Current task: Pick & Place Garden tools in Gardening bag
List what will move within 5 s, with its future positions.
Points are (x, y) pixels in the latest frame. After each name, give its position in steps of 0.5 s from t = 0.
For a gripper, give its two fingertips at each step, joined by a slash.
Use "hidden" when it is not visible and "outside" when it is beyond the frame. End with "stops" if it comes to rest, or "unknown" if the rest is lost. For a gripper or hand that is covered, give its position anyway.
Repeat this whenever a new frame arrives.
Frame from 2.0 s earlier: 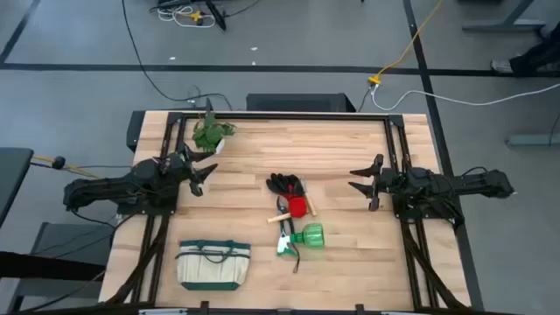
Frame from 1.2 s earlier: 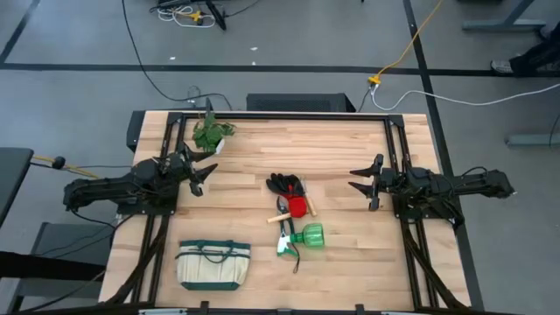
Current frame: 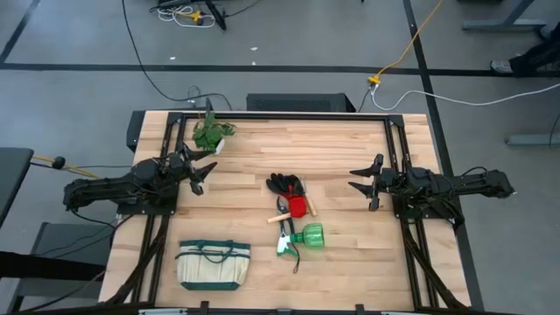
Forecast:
robot's left gripper: (214, 152)/(218, 163) (219, 175)/(217, 185) (215, 201)/(213, 208) (215, 228)/(212, 235) (205, 244)/(204, 253) (200, 250)/(199, 259) (202, 248)/(201, 258) (206, 250)/(204, 259) (207, 251)/(205, 260) stops

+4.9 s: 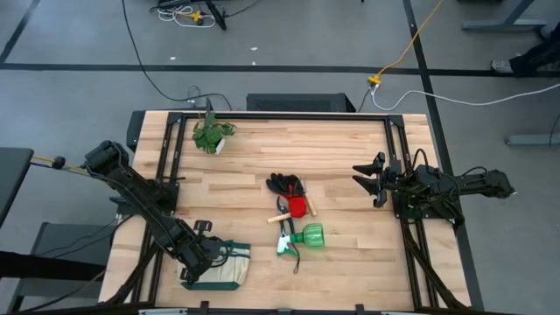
cream and green canvas gardening bag: (213, 265) (212, 262) (212, 254) (214, 236) (217, 216) (222, 181) (236, 158) (260, 142) (281, 130) (292, 124) (292, 128)
robot's left gripper: (208, 254)/(207, 259) (206, 257)/(206, 257) (205, 249)/(205, 249) (205, 230)/(205, 230) (208, 204)/(208, 204) (221, 179)/(221, 179) (235, 148)/(235, 148) (252, 126)/(252, 126) (279, 117)/(279, 117) (291, 116)/(291, 116) (292, 119)/(292, 119)

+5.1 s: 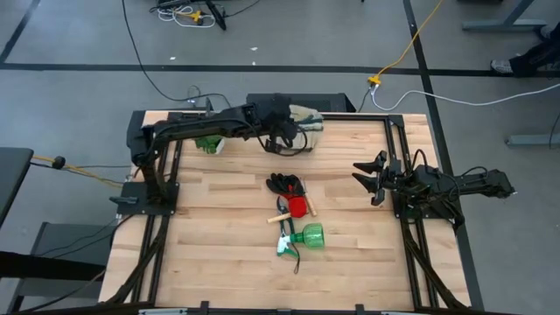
robot's left gripper: (292, 122)/(292, 122) (293, 139)/(293, 139) (289, 151)/(289, 151) (283, 158)/(283, 158) stops
robot's right gripper: (352, 174)/(353, 165) (351, 174)/(352, 165) (351, 174)/(352, 165) (350, 160)/(353, 153) (330, 137)/(337, 131) (314, 120)/(321, 114) (302, 116)/(308, 110) (294, 118)/(299, 112) (295, 122)/(300, 115) (294, 127)/(299, 121) (295, 125)/(296, 124)

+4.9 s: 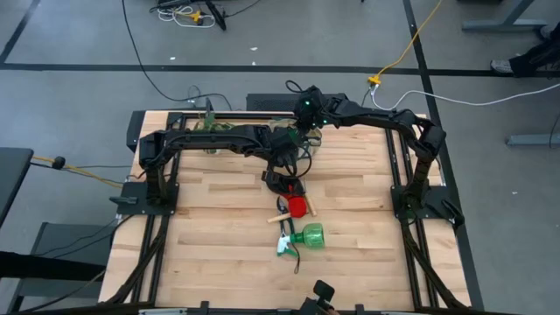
robot's left gripper: (286, 159)/(286, 159) (286, 159)/(286, 159) (285, 163)/(285, 163) (286, 174)/(286, 174) (286, 185)/(286, 185) (285, 178)/(285, 178) (287, 170)/(286, 172) (287, 163)/(286, 165) (289, 155)/(288, 163) (284, 139)/(284, 147) (274, 124)/(275, 132)
robot's right gripper: (295, 125)/(296, 122) (295, 126)/(295, 126) (300, 120)/(300, 120) (305, 115)/(305, 115) (306, 112)/(306, 112) (305, 112)/(305, 112) (301, 113)/(302, 112) (298, 116)/(302, 113) (297, 117)/(302, 112) (297, 116)/(301, 111) (301, 111)/(305, 106)

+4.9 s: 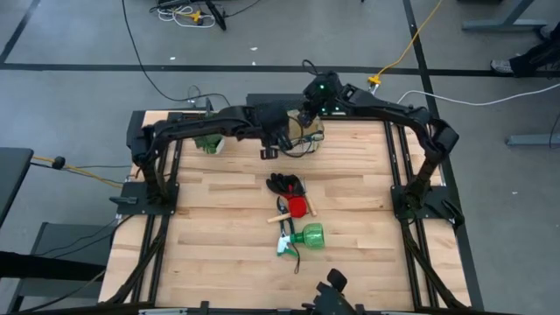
robot's left gripper: (276, 128)/(277, 136) (274, 113)/(276, 120) (276, 112)/(278, 118) (276, 114)/(279, 120) (276, 112)/(279, 118) (276, 115)/(279, 121) (276, 116)/(279, 121) (276, 116)/(279, 122) (276, 116)/(279, 122) (276, 117)/(277, 119) (276, 114)/(276, 115)
robot's right gripper: (299, 110)/(304, 105) (302, 130)/(305, 123) (300, 139)/(302, 132) (300, 148)/(301, 140) (300, 148)/(302, 140) (301, 150)/(303, 142) (305, 145)/(306, 137) (306, 141)/(307, 133) (307, 144)/(308, 136) (306, 142)/(306, 140) (304, 154)/(304, 154)

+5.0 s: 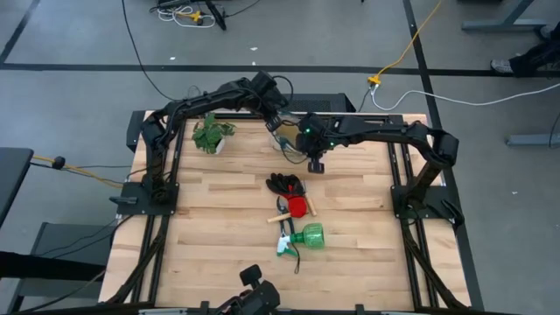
robot's left gripper: (276, 114)/(276, 115) (275, 113)/(275, 113) (276, 115)/(277, 116) (277, 122)/(279, 124) (276, 113)/(276, 114) (279, 115)/(280, 116) (279, 116)/(281, 117) (279, 115)/(281, 118) (278, 111)/(282, 117) (272, 111)/(276, 118) (264, 126)/(267, 133)
robot's right gripper: (304, 154)/(304, 154) (297, 167)/(297, 167) (300, 165)/(300, 165) (300, 158)/(300, 157) (301, 156)/(301, 155) (301, 159)/(301, 158) (300, 159)/(300, 158) (300, 161)/(301, 153) (298, 155)/(300, 146) (300, 157)/(301, 147) (303, 162)/(305, 152)

